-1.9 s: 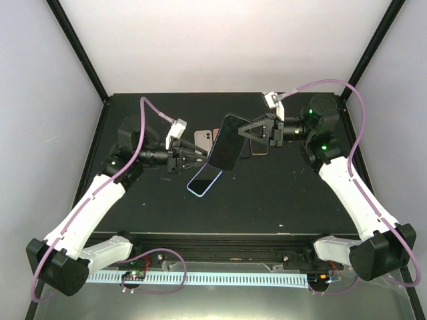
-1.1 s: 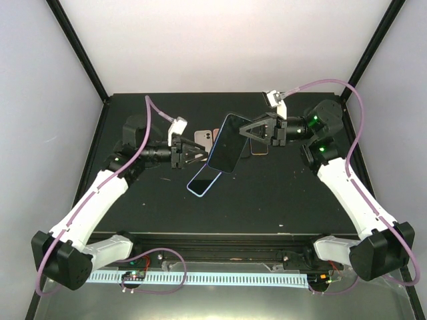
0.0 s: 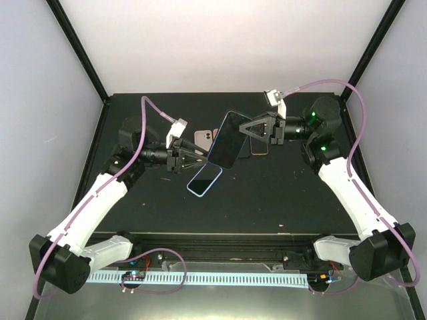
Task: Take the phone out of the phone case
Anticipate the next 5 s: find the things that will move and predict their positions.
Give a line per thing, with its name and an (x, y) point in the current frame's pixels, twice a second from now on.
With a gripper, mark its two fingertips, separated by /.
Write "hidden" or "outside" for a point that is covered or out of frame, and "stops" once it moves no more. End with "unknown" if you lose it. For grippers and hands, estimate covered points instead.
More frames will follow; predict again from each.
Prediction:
dark blue phone: (229, 140) (230, 139) (229, 141) (228, 149) (228, 150) (228, 150) (228, 149) (228, 147) (224, 147) (219, 150) (214, 144)
black phone case: (229, 139) (230, 139) (229, 140) (228, 149) (228, 150) (228, 150) (228, 149) (228, 147) (224, 146) (219, 150) (214, 144)
robot's left gripper: (207, 153)/(207, 159) (207, 152)/(206, 158) (205, 149)/(205, 155) (204, 149)/(206, 154) (204, 153)/(201, 165) (207, 157)/(205, 169) (208, 158)/(206, 169) (208, 155)/(208, 163) (212, 155)/(212, 162) (217, 157)/(217, 161) (214, 154)/(214, 155)
robot's right gripper: (240, 128)/(240, 127) (241, 128)/(241, 127) (241, 127)/(241, 127) (239, 137)/(239, 136) (238, 137)/(238, 136) (238, 138)/(237, 137) (238, 137)/(238, 136) (240, 135)/(239, 134) (233, 137)/(232, 136) (226, 139)/(225, 138) (221, 136)/(221, 134)

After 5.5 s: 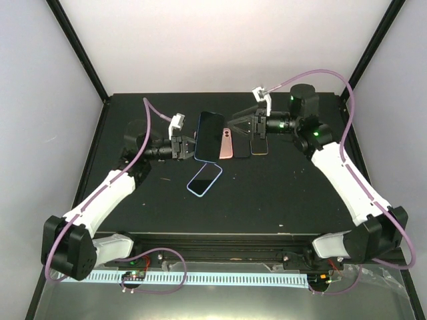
dark blue phone: (209, 137) (205, 137) (202, 138) (199, 139) (199, 141) (199, 141) (198, 139) (199, 139) (202, 137) (214, 131) (225, 125)
black phone case: (209, 137) (205, 137) (202, 138) (199, 139) (199, 141) (199, 141) (198, 139) (198, 140) (195, 141) (189, 142) (183, 143)
robot's left gripper: (207, 146)/(207, 146) (202, 147)/(203, 145) (202, 148)/(203, 146) (201, 147)/(202, 145) (201, 149)/(201, 148) (201, 149)/(201, 148) (201, 148)/(201, 147) (200, 147)/(201, 145) (200, 150)/(200, 148) (193, 153)/(194, 151) (183, 150)/(184, 149)
robot's right gripper: (228, 125)/(233, 117) (220, 135)/(230, 120) (200, 159)/(206, 142) (199, 156)/(204, 144) (197, 152)/(203, 137) (197, 156)/(203, 141) (197, 152)/(200, 142) (197, 149)/(198, 144) (202, 138)/(202, 136) (211, 133)/(212, 131) (227, 124)/(227, 122)

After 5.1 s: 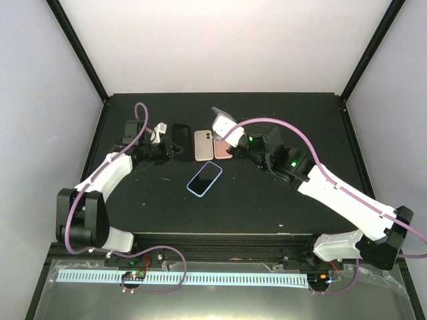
dark blue phone: (227, 125) (227, 126) (228, 127) (227, 128) (227, 128) (227, 128) (229, 121) (223, 119) (209, 122) (200, 125) (200, 124)
robot's left gripper: (181, 151)/(183, 150) (180, 151)/(182, 150) (181, 151)/(183, 150) (182, 153)/(184, 152) (176, 154)/(184, 150) (164, 148)/(178, 143) (167, 122)/(180, 116) (180, 120)/(186, 112) (187, 126)/(192, 117) (191, 128)/(193, 123) (193, 126)/(193, 125)
robot's right gripper: (228, 124)/(228, 122) (230, 125)/(231, 123) (230, 125)/(231, 124) (230, 127)/(231, 125) (230, 127)/(231, 126) (230, 127)/(231, 126) (230, 120)/(230, 119) (222, 125)/(223, 124) (203, 138)/(203, 137) (197, 140)/(197, 139) (198, 145)/(198, 141)

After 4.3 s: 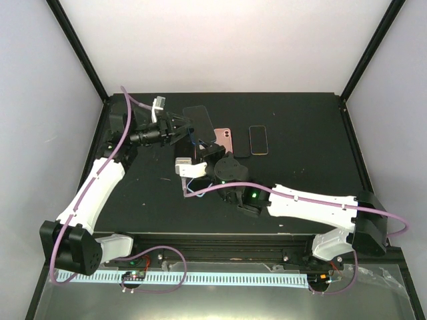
dark blue phone: (199, 125) (200, 125) (200, 121) (200, 117) (200, 113) (204, 110) (211, 108) (225, 105) (265, 106) (273, 120) (280, 134)
robot's left gripper: (190, 130)/(193, 122) (193, 126)/(193, 125) (193, 120)/(194, 119) (192, 115)/(193, 115) (192, 109)/(192, 109) (192, 110)/(192, 111) (194, 113)/(194, 114) (193, 111)/(196, 121) (188, 116)/(198, 129) (186, 116)/(197, 129) (183, 117)/(195, 126)
robot's right gripper: (197, 139)/(197, 138) (198, 142)/(198, 141) (201, 150)/(202, 136) (212, 140)/(222, 116) (222, 128)/(235, 111) (212, 125)/(216, 118) (210, 120)/(210, 120) (232, 111)/(232, 111) (271, 111)/(272, 111) (284, 133)/(285, 133) (285, 137)/(285, 137)

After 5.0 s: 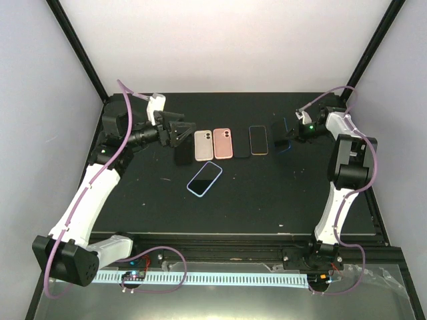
robot's left gripper: (183, 117)/(194, 126) (183, 116)/(194, 124) (182, 117)/(194, 124) (182, 117)/(193, 124) (179, 115)/(192, 122) (176, 117)/(190, 123) (173, 131)/(189, 141) (178, 156)/(195, 165) (185, 177)/(202, 186) (189, 178)/(206, 188) (198, 177)/(214, 191)
robot's right gripper: (284, 137)/(285, 137) (282, 137)/(283, 137) (279, 137)/(281, 139) (277, 135)/(283, 140) (277, 134)/(286, 140) (279, 125)/(291, 131) (285, 116)/(300, 116) (288, 119)/(305, 113) (289, 121)/(307, 114) (292, 126)/(313, 119) (293, 135)/(315, 129)

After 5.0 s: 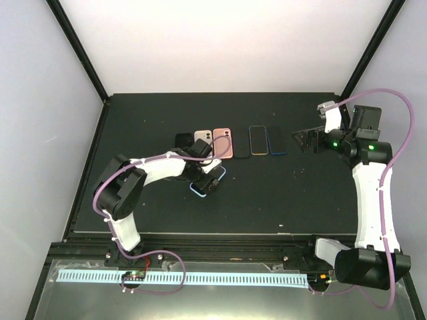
phone in light blue case: (207, 180) (208, 179) (207, 180) (223, 173) (240, 170) (249, 168) (250, 167) (251, 166) (251, 171) (250, 176) (250, 179)
robot's left gripper: (198, 176)/(215, 190) (202, 172)/(216, 184) (201, 173)/(216, 184) (216, 164)/(231, 176) (234, 156)/(248, 172) (240, 156)/(254, 173) (241, 152)/(255, 169) (242, 151)/(256, 168) (224, 143)/(238, 166) (217, 167)/(221, 190) (222, 171)/(225, 192)
robot's right gripper: (294, 135)/(316, 128) (299, 128)/(325, 122) (292, 136)/(314, 133) (279, 146)/(294, 149) (262, 152)/(272, 155) (260, 153)/(265, 154) (257, 153)/(260, 154) (258, 156)/(258, 156) (260, 163)/(261, 162) (262, 172)/(262, 171) (262, 174)/(262, 173)

